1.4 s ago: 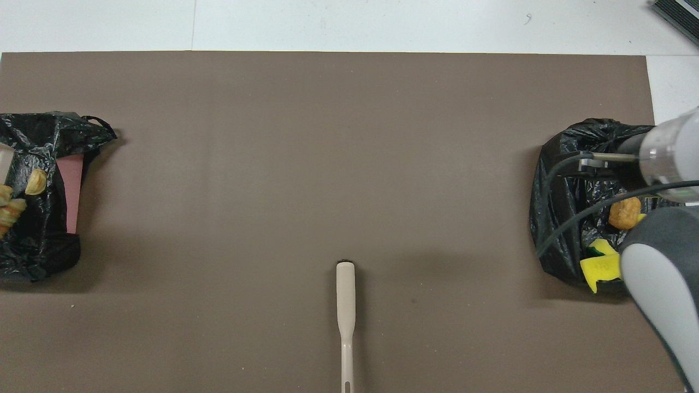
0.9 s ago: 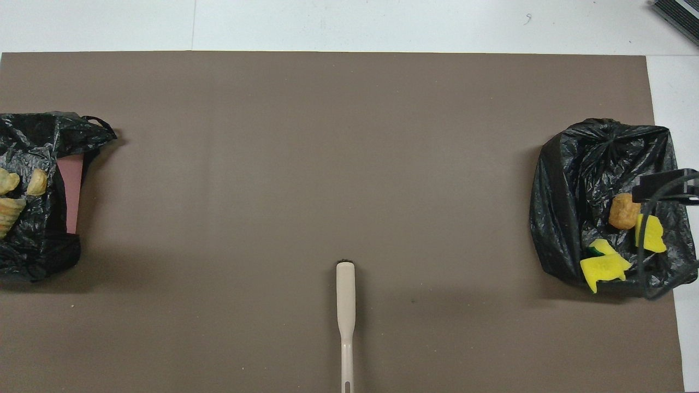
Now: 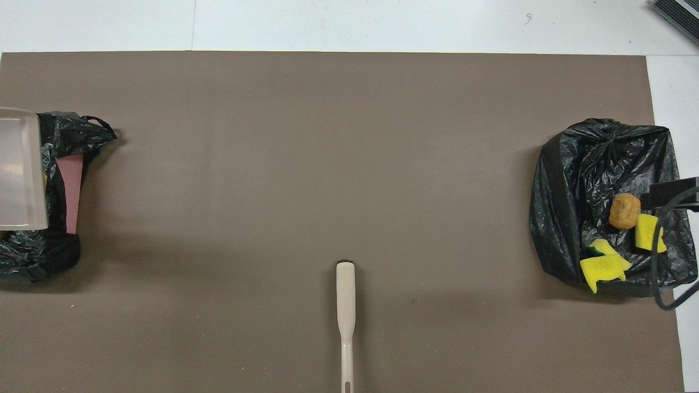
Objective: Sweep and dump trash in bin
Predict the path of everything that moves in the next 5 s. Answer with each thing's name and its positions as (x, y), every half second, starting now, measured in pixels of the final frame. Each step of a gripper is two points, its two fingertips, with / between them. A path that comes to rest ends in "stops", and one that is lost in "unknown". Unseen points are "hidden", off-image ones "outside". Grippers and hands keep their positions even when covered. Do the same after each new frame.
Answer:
beige dustpan: (11, 169) (52, 155) (98, 147) (152, 140) (219, 144) (315, 153) (327, 156) stops
robot's left gripper: outside outside (58, 194)/(45, 181) (170, 211)/(154, 203) (264, 210)/(250, 207) (317, 211)/(303, 209) (331, 206)/(304, 205) (270, 165)/(226, 169) (183, 155)/(134, 154) (121, 166)/(67, 163) (100, 180)/(40, 176)

